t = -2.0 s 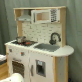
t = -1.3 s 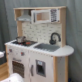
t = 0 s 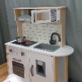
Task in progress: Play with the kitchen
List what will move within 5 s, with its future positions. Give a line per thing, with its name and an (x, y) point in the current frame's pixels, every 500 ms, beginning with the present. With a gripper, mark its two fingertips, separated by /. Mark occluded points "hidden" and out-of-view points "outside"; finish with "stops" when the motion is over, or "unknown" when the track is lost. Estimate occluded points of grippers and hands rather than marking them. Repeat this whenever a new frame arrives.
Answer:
gripper: outside outside outside/(0, 39) (0, 31)/(3, 38) (2, 28)/(5, 36) (4, 24)/(7, 32) (8, 21)/(11, 30) (12, 19)/(15, 29) (15, 19)/(18, 29) (19, 22)/(21, 26) (24, 23)/(24, 23)

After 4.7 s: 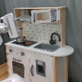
white microwave door: (45, 16) (45, 16) (45, 16) (45, 16) (45, 16) (45, 16) (45, 16) (45, 16) (46, 16) (46, 15) (47, 15)
gripper: (20, 24)/(20, 24) (26, 23)/(26, 23) (30, 21)/(30, 21) (33, 19)/(33, 19) (35, 19)/(35, 19) (37, 19)/(37, 19) (37, 19)/(37, 19) (36, 18)/(36, 18) (36, 18)/(36, 18) (36, 18)/(36, 18) (36, 17)/(36, 17)

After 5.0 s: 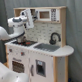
gripper: (36, 17)/(36, 17) (34, 17)/(34, 17) (27, 17)/(27, 17) (21, 21)/(21, 21) (19, 18)/(21, 26) (19, 19)/(20, 26) (17, 21)/(18, 28) (16, 24)/(16, 31) (15, 27)/(14, 33) (14, 28)/(13, 34) (14, 28)/(13, 34)

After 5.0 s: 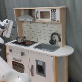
small steel pot: (21, 40) (21, 40) (21, 40) (21, 40) (21, 40) (21, 40) (21, 40) (21, 40) (21, 40) (22, 39) (25, 38)
gripper: (14, 28)/(13, 34) (15, 28)/(13, 34) (15, 28)/(13, 34) (17, 30)/(15, 36) (19, 33)/(16, 38) (19, 35)/(16, 40) (19, 37)/(16, 41) (19, 39)/(17, 42) (20, 41)/(17, 43) (18, 42)/(18, 42) (20, 40)/(20, 40)

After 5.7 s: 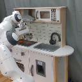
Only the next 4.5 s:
small steel pot: (28, 37) (30, 38) (32, 40) (34, 41) (35, 43) (37, 44) (39, 44) (42, 45) (44, 45) (44, 46)
gripper: (24, 38)/(24, 38) (27, 39)/(27, 39) (28, 40)/(28, 40) (30, 42)/(30, 42) (31, 44)/(31, 44) (33, 45)/(33, 45) (35, 45)/(35, 45) (37, 45)/(37, 45) (40, 47)/(40, 47) (41, 48)/(41, 48)

